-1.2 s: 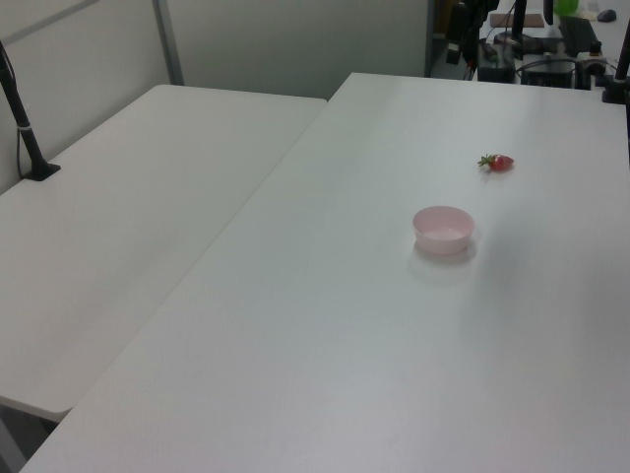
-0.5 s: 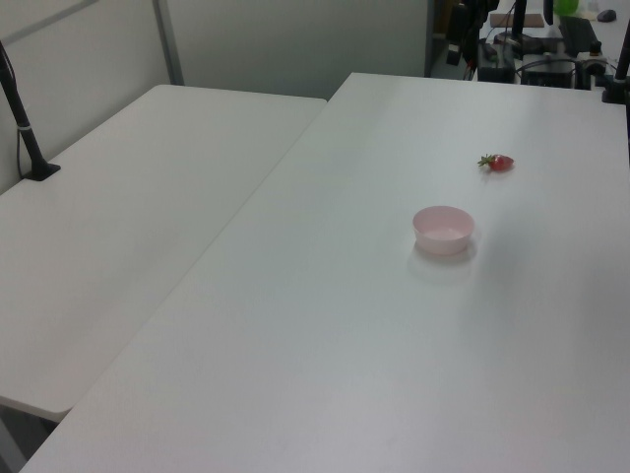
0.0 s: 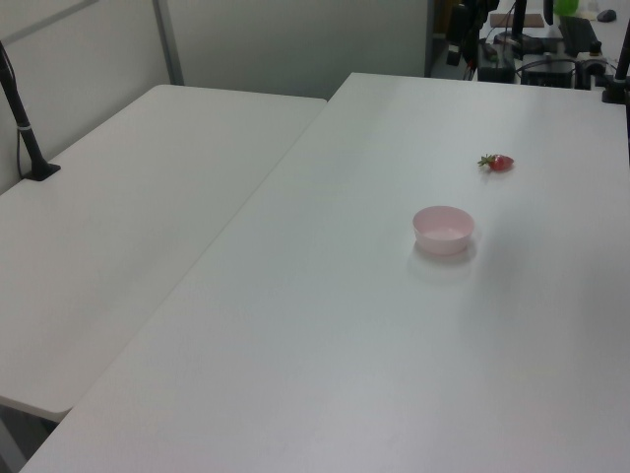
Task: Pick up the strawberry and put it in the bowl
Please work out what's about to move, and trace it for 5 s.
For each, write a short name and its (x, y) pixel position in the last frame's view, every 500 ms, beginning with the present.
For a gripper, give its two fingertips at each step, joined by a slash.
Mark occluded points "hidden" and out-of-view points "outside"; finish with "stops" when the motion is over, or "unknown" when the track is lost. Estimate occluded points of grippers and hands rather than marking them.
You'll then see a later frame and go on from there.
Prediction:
gripper: (468, 51)/(452, 66) (468, 52)/(452, 67) (467, 54)/(452, 68) (467, 54)/(452, 68) (467, 54)/(452, 69) (466, 59)/(451, 74) (466, 60)/(456, 76) (486, 67)/(477, 84) (491, 92)/(484, 109) (502, 124)/(508, 143) (496, 146)/(502, 165)

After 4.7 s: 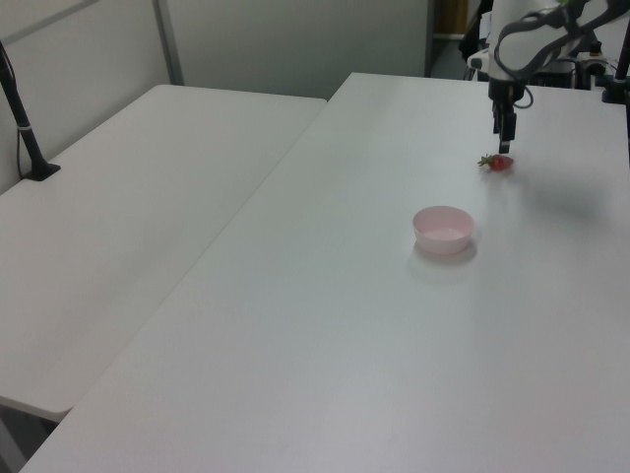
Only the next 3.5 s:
red strawberry: (498, 163) (498, 163) (493, 164) (473, 174) (440, 200) (441, 218) (447, 232) (445, 235)
gripper: (498, 134)/(503, 153) (496, 149)/(502, 168) (489, 163)/(490, 172) (468, 161)/(468, 170) (435, 195)/(431, 205) (432, 200)/(424, 218) (434, 167)/(422, 190) (468, 93)/(451, 114)

